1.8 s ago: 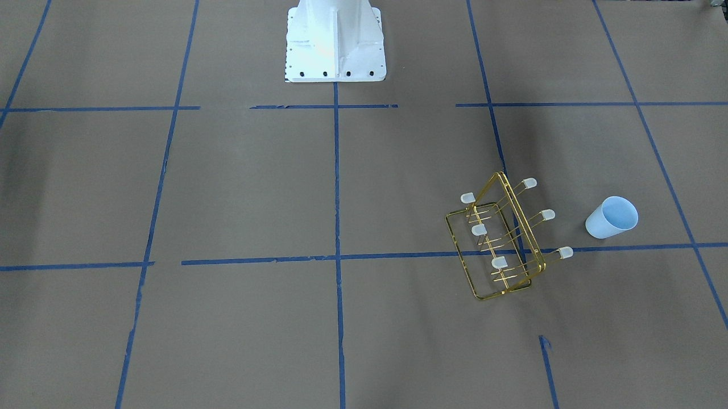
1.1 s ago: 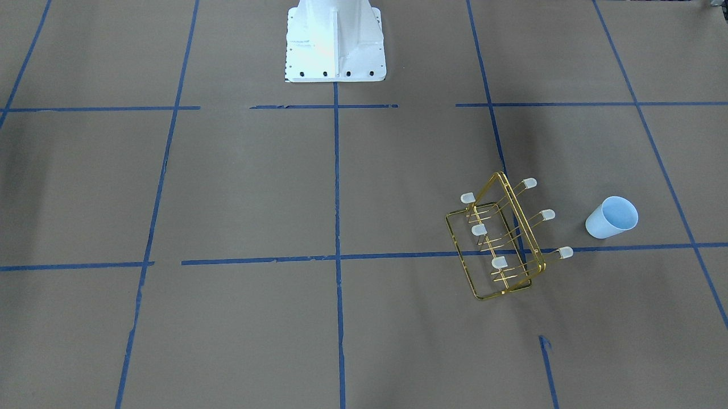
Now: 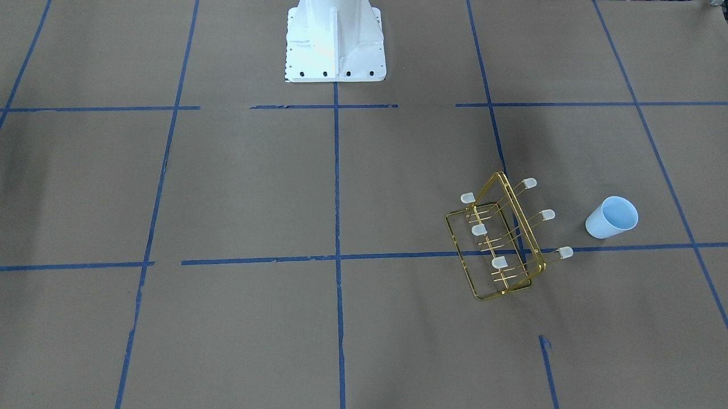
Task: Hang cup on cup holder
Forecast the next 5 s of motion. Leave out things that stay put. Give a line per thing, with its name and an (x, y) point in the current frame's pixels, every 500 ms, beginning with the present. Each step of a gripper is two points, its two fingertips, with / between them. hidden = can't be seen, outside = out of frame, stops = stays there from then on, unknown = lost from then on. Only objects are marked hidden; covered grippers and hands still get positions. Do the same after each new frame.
robot's left gripper: outside outside outside outside outside/(720, 190) outside/(677, 192) (702, 182)/(653, 178) (703, 175)/(658, 173) (700, 177)/(656, 177) (669, 182)/(628, 182) (662, 185)/(622, 188)

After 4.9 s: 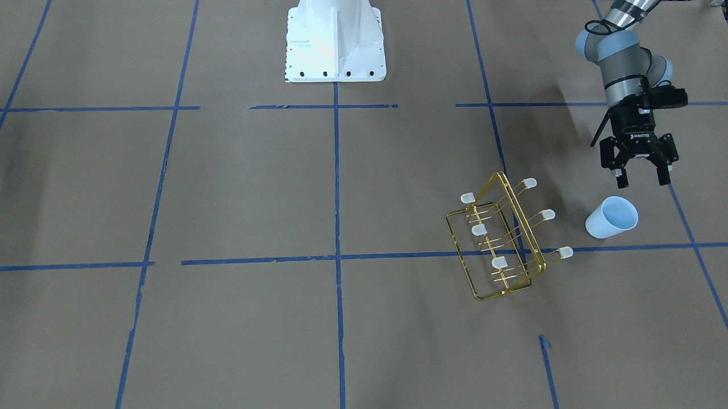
robot's left gripper: (664, 185)/(625, 188) (643, 188)/(604, 190) (632, 193)/(594, 195) (621, 195)/(583, 197) (627, 202)/(589, 203) (631, 213)/(593, 216) (632, 224)/(594, 228) (628, 227)/(590, 231) (621, 230)/(584, 232) (621, 231)/(585, 233) (629, 231)/(592, 234)

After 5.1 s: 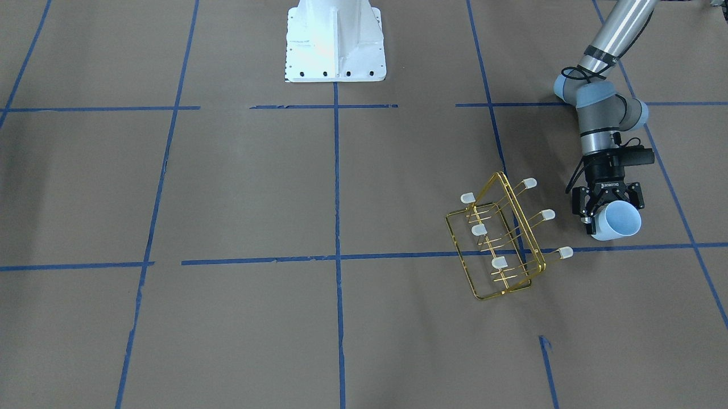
light blue cup: (615, 220) (617, 209) (619, 197) (631, 175) (645, 157) (656, 143) (666, 129) (675, 114) (680, 102) (646, 114) (629, 126)
robot's left gripper: (629, 231)/(593, 235) (625, 234)/(597, 236) (630, 216)/(603, 217) (644, 191)/(610, 190) (664, 172)/(623, 173) (691, 160)/(648, 167) outside/(697, 158) outside/(714, 133) (688, 99)/(688, 119) (651, 115)/(661, 130) (616, 128)/(628, 141)

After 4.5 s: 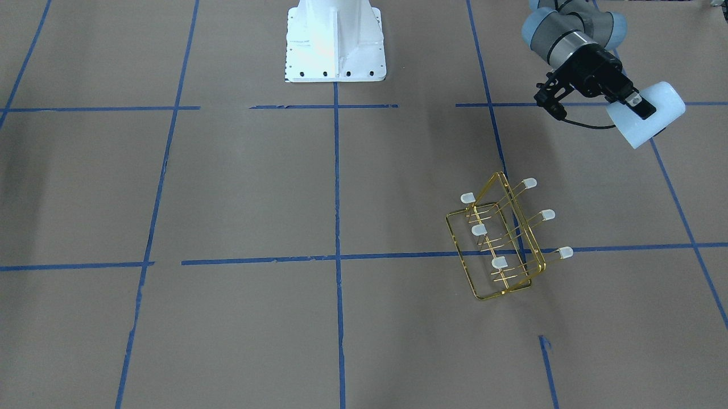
light blue cup: (646, 114) (629, 127) (611, 139) (595, 151) (585, 157) (575, 163) (563, 170) (550, 179) (546, 181) (543, 182) (536, 186)
robot's left gripper: (651, 115)/(661, 130) (616, 128)/(628, 141) (595, 152)/(607, 161) (603, 152)/(612, 161) (596, 157)/(605, 163) (577, 169)/(590, 172) (559, 180)/(574, 183) (546, 189)/(562, 191) (541, 193)/(557, 194) (540, 192)/(557, 194) (537, 187)/(559, 190)

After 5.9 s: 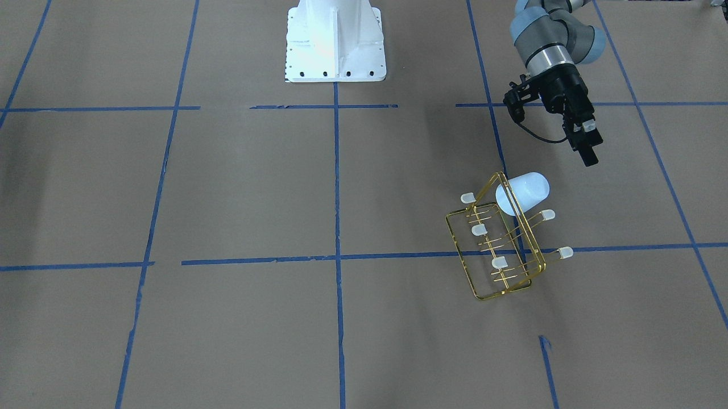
robot's left gripper: (596, 145)/(593, 164) (622, 135)/(583, 160) (610, 139)/(556, 151) (604, 150)/(550, 147) (612, 171)/(560, 159) (632, 186)/(584, 173) (689, 184)/(644, 177) outside/(706, 174) outside outside outside

